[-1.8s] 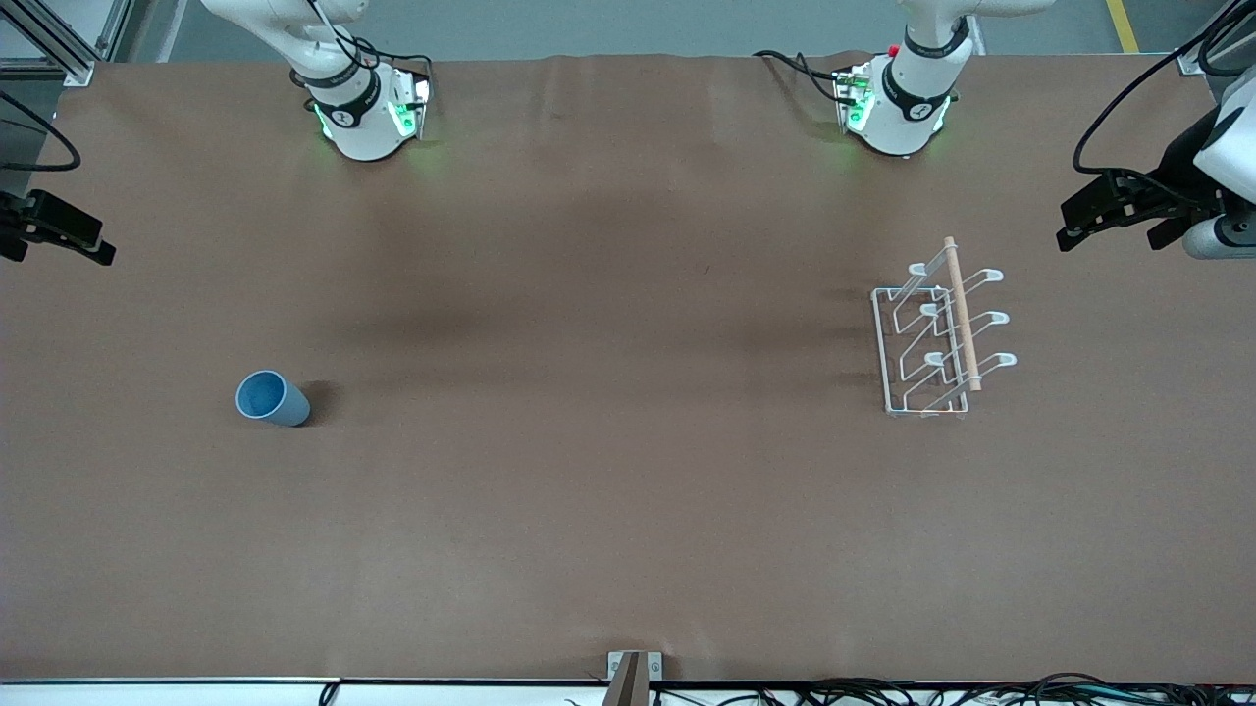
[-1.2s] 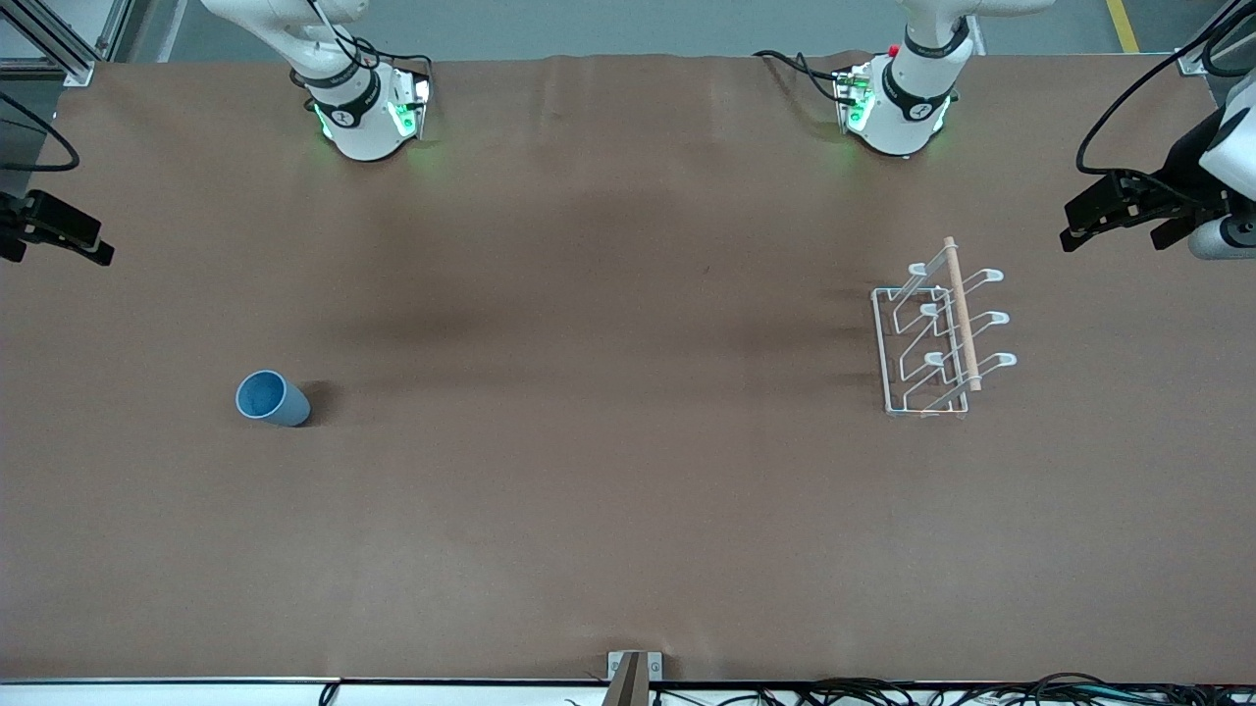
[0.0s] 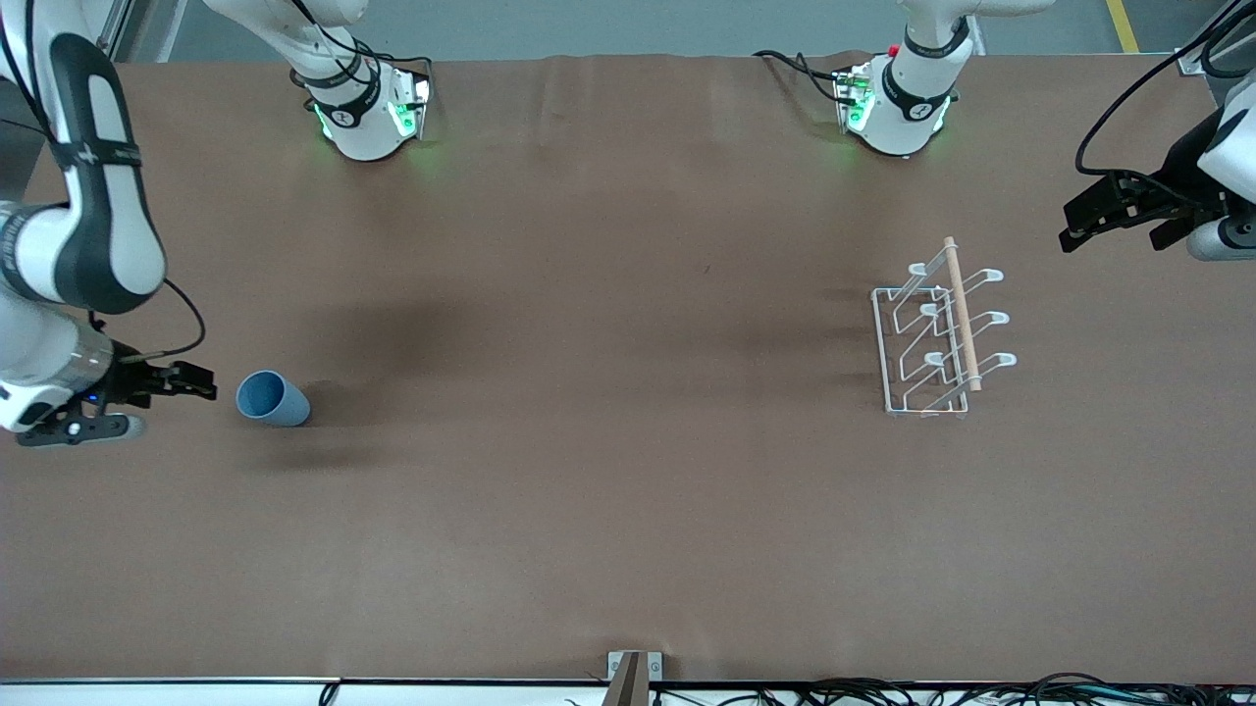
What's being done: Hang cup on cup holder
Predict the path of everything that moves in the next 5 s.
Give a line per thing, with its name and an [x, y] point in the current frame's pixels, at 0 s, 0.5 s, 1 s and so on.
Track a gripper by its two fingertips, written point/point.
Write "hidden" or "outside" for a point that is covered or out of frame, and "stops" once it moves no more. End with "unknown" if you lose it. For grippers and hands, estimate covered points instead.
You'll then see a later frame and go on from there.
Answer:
blue cup: [273, 398] [273, 398] [273, 398] [275, 402] [260, 398] [296, 383] [426, 333] [549, 289] [624, 272] [633, 268] [639, 263]
robot's left gripper: [1067, 245]/[1151, 242] [1066, 245]/[1150, 243] [1065, 245]/[1149, 243] [1065, 246]/[1149, 243] [1065, 246]/[1149, 243] [1064, 246]/[1148, 243] [1058, 243]/[1143, 246] [986, 218]/[1067, 253] [820, 167]/[871, 228] [704, 182]/[739, 247] [668, 229]/[700, 292]
robot's right gripper: [147, 400]/[208, 393] [191, 406]/[247, 396] [218, 410]/[259, 403] [245, 407]/[248, 407] [233, 402]/[237, 401] [269, 386]/[271, 386] [384, 347]/[385, 347] [540, 287]/[540, 286] [611, 275]/[612, 274] [621, 273]/[622, 272] [621, 268]/[622, 267]

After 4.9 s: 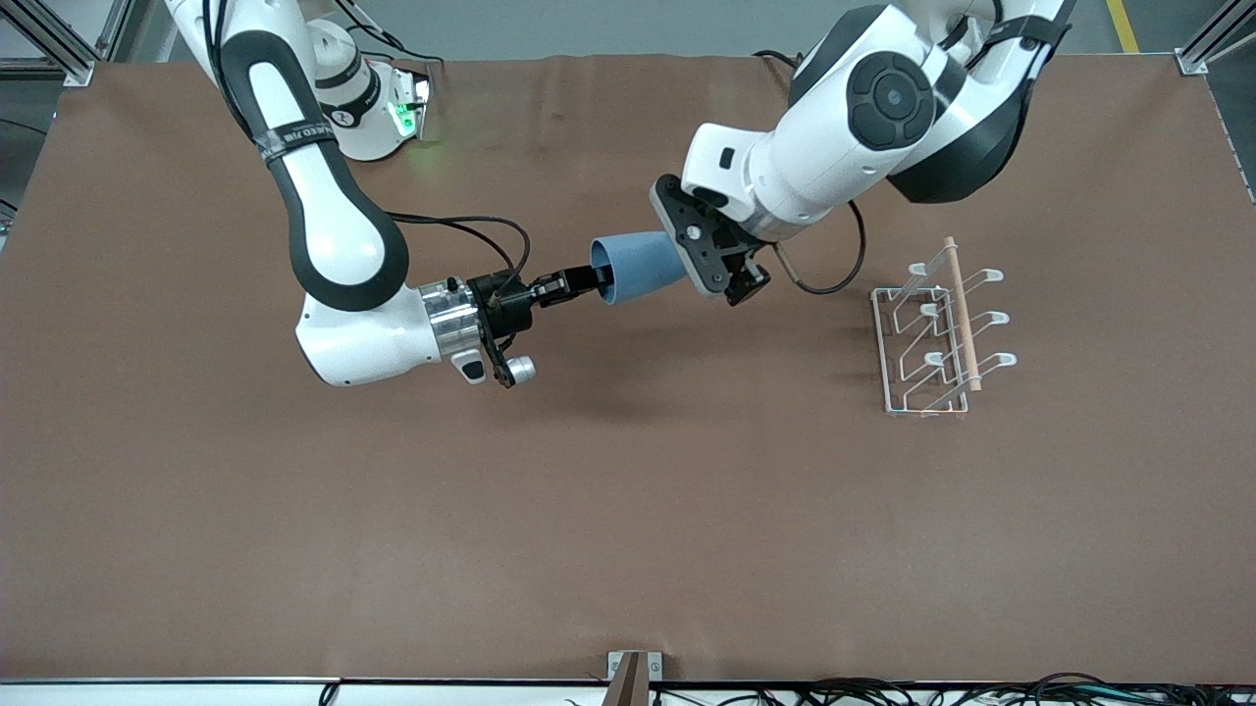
blue cup: [640, 265] [637, 256] [636, 251] [645, 252] [711, 265] [815, 282] [932, 303] [961, 335] [950, 350] [946, 347] hidden
robot's left gripper: [675, 226]/[707, 288] [643, 223]/[672, 286] [620, 219]/[644, 278] [623, 227]/[642, 278] [689, 248]/[708, 298] [810, 261]/[819, 311] [930, 285]/[940, 335] [975, 326]/[978, 375] [961, 329]/[963, 375] [955, 321]/[968, 373] [957, 329]/[995, 376]
robot's right gripper: [621, 269]/[623, 269] [619, 258]/[620, 257] [620, 249]/[621, 248] [621, 252]/[622, 251] [581, 264]/[595, 255] [411, 335]/[439, 329] [245, 388]/[299, 382] [82, 391]/[155, 390] [15, 280]/[93, 289] outside/[74, 259] [9, 255]/[94, 264]

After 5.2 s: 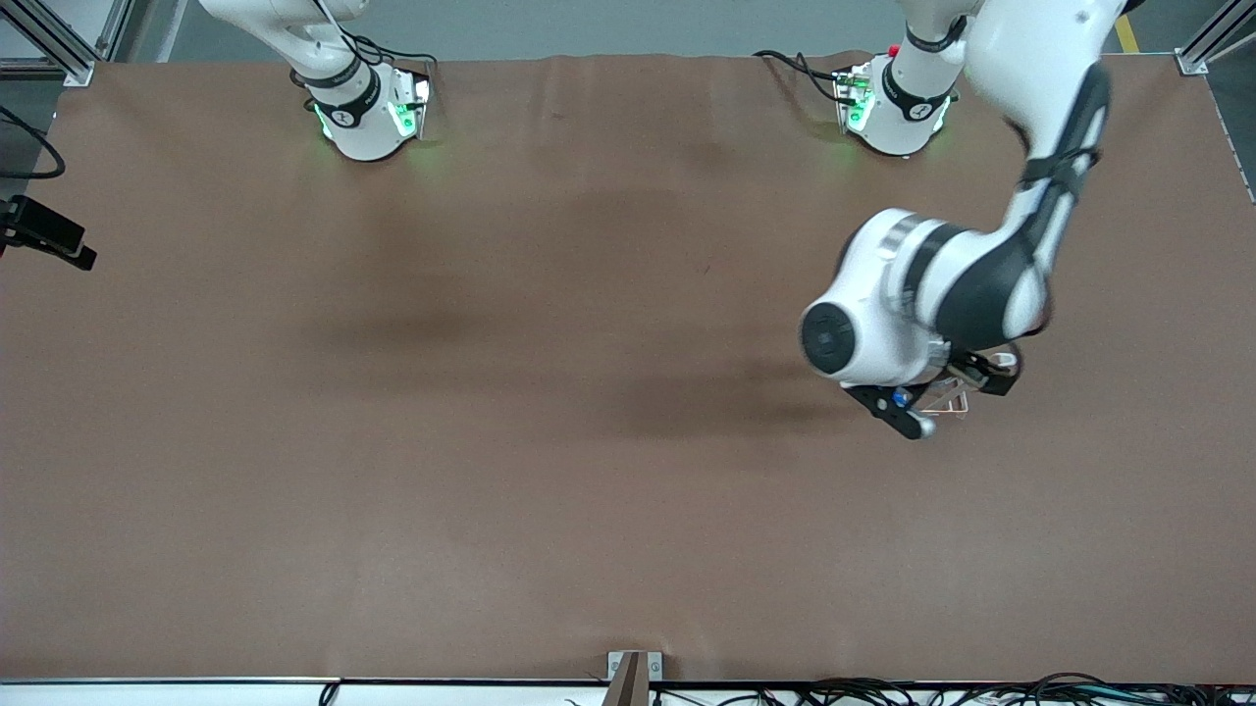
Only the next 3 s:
robot's left gripper: [947, 339]/[1004, 373] [980, 344]/[1062, 352] [1049, 298]/[1131, 298] [1062, 260]/[1145, 259] [1090, 249]/[1176, 246] [1088, 248]/[1171, 242] [1077, 246]/[1163, 244]

